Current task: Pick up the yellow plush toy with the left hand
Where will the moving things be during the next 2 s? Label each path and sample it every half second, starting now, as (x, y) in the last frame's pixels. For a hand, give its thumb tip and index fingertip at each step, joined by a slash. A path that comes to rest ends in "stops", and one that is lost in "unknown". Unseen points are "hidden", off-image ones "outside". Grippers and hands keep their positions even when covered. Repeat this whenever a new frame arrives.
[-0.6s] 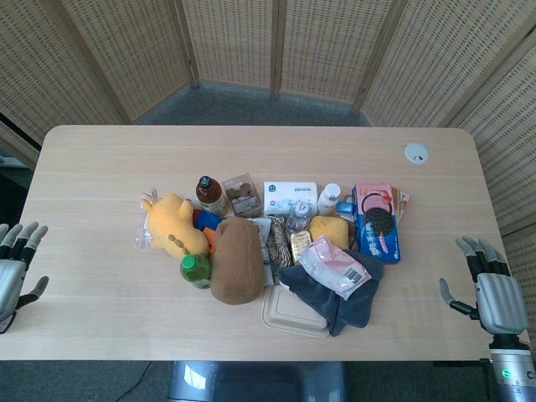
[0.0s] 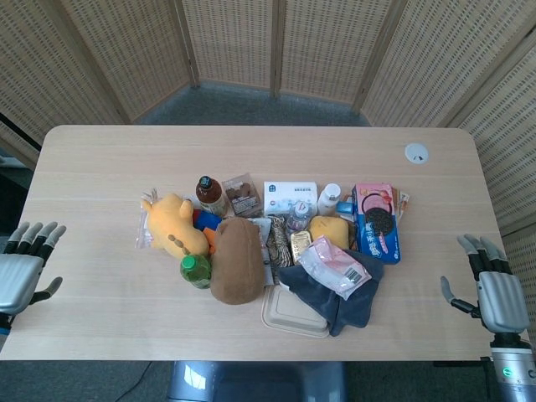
yellow plush toy: (174, 226) (174, 226) (174, 226) (175, 234) (162, 223)
left hand: (59, 279)/(64, 227) (118, 257)/(134, 212) (160, 248)/(178, 208) (157, 252)/(172, 219) (145, 239)/(148, 203)
right hand: (443, 278)/(459, 238) (456, 280)/(474, 240) (460, 281)/(479, 240) (457, 280)/(476, 240) (454, 279)/(472, 240)

